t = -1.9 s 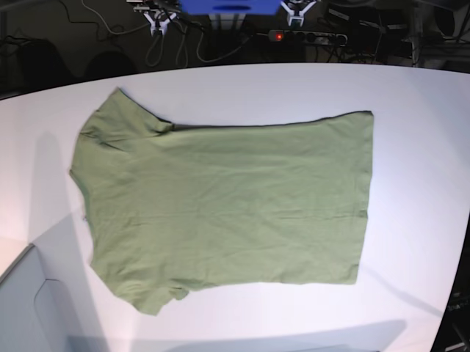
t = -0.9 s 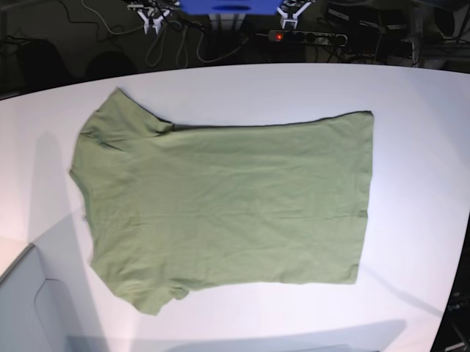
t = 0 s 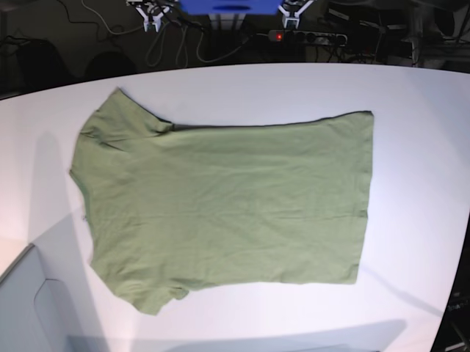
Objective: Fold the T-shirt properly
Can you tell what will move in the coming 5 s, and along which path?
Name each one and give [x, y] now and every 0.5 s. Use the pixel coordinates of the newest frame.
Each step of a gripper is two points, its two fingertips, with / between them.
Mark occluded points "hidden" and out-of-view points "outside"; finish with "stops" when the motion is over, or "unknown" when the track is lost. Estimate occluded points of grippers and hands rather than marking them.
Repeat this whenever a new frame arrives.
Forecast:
robot's left gripper: outside outside [336, 22]/[336, 22] [397, 90]/[385, 91] [404, 116]/[392, 118] [393, 107]/[377, 111] [389, 109]/[374, 113] [374, 112]/[373, 112] stops
robot's right gripper: [159, 2]/[158, 2] outside [132, 11]/[130, 12] [109, 55]/[108, 55] [134, 67]/[116, 71] [130, 76]/[106, 84] [128, 83]/[103, 91] [126, 104]/[102, 112] [123, 99]/[100, 105] [125, 98]/[102, 103] [114, 100]/[112, 101]

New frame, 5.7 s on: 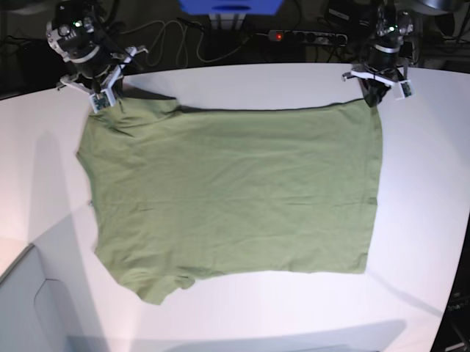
green T-shirt: [225, 191] [225, 189] [227, 194] [229, 203] [231, 209] [232, 212] stops
robot's left gripper: [382, 100]/[381, 101] [383, 98]/[382, 99] [387, 119]/[386, 119] [400, 140]/[399, 141] [406, 152]/[405, 152] [405, 160]/[405, 160] [406, 165]/[405, 166] [407, 171]/[406, 171] [408, 175]/[407, 175] [408, 175]/[407, 175] [406, 170]/[402, 173]
robot's right gripper: [113, 100]/[111, 100] [113, 97]/[112, 97] [105, 137]/[104, 137] [101, 170]/[100, 170] [110, 187]/[109, 187] [118, 203]/[117, 204] [125, 215]/[124, 216] [127, 204]/[125, 204] [127, 190]/[126, 190] [123, 191]/[122, 192] [123, 202]/[121, 202]

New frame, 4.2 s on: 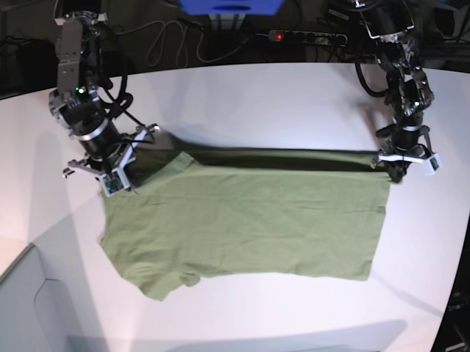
green T-shirt: [234, 214] [234, 214] [234, 214] [234, 214] [234, 214] [234, 214] [234, 210] [233, 204] [232, 195] [232, 171] [232, 161]
robot's left gripper: [408, 174]/[407, 175] [408, 177]/[407, 178] [409, 177]/[405, 180] [404, 180]/[391, 188] [417, 160]/[405, 169] [411, 153]/[399, 163] [402, 157]/[392, 164] [398, 158]/[397, 159] [396, 136]/[395, 137] [396, 100]/[395, 100] [396, 91]/[396, 92]
robot's right gripper: [126, 190]/[125, 191] [123, 197]/[122, 197] [123, 200]/[121, 200] [130, 197]/[113, 202] [128, 185]/[111, 191] [108, 172]/[84, 178] [105, 164]/[82, 169] [104, 154]/[91, 156] [95, 139]/[93, 139] [86, 127]/[84, 128] [87, 112]/[85, 113]

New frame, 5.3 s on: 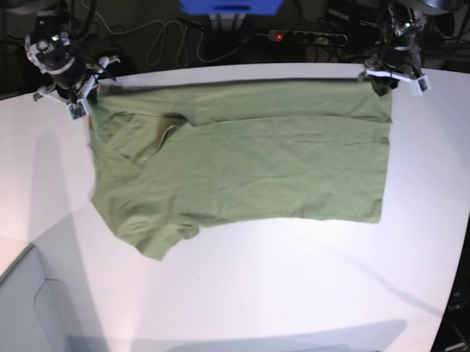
robot's left gripper: [400, 86]/[392, 91] [431, 103]/[411, 117] [429, 194]/[407, 207] [399, 215]/[376, 225] [394, 213]/[385, 218] [388, 215]/[387, 216] [386, 213]/[385, 213] [386, 211]/[385, 211] [386, 209]/[386, 209] [387, 208]/[386, 208] [386, 201]/[386, 201]
robot's right gripper: [87, 109]/[85, 110] [80, 121]/[60, 126] [77, 153]/[57, 158] [76, 153]/[56, 157] [74, 164]/[54, 168] [89, 204]/[70, 207] [134, 246]/[118, 248] [149, 255]/[133, 258] [152, 244]/[140, 246] [145, 248]/[145, 248] [126, 236]/[125, 236]

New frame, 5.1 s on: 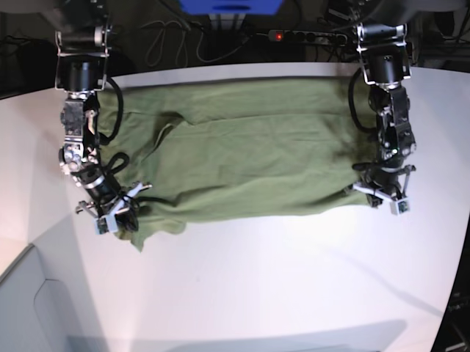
green T-shirt: [233, 153] [234, 147] [235, 138] [235, 134] [235, 131] stops
robot's left gripper: [386, 203]/[386, 203] [390, 201]/[389, 201] [398, 180]/[397, 180] [399, 167]/[399, 167] [397, 166]/[396, 166] [402, 165]/[392, 168] [404, 168]/[402, 169] [415, 166]/[401, 172] [406, 176]/[394, 181] [403, 169]/[391, 175] [401, 175]/[400, 175]
robot's right gripper: [128, 232]/[128, 233] [122, 215]/[121, 215] [111, 195]/[110, 196] [113, 171]/[112, 171] [113, 165]/[113, 165] [117, 163]/[109, 165] [123, 167]/[101, 174] [121, 179]/[99, 186] stops

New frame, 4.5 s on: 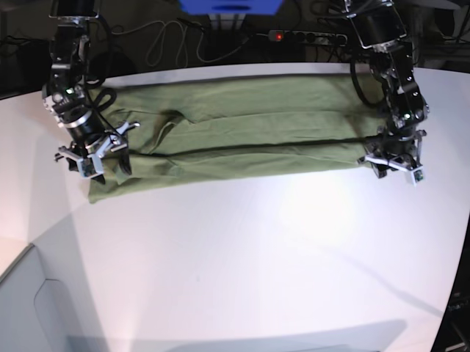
robot's left gripper: [403, 169]/[391, 174] [401, 175]/[400, 175] [411, 157]/[411, 157] [409, 147]/[408, 147] [406, 146]/[405, 146] [403, 143]/[402, 143] [403, 141]/[402, 141] [403, 135]/[402, 136] [406, 125]/[392, 134] [417, 128]/[402, 138] [417, 127]/[402, 137]
robot's right gripper: [121, 178]/[99, 185] [121, 178]/[99, 184] [121, 184]/[99, 191] [131, 187]/[105, 194] [134, 183]/[109, 189] [119, 178]/[119, 178] [114, 161]/[113, 162] [114, 148]/[111, 149] [122, 149]/[93, 159] [131, 181]/[130, 181] [134, 161]/[133, 161]

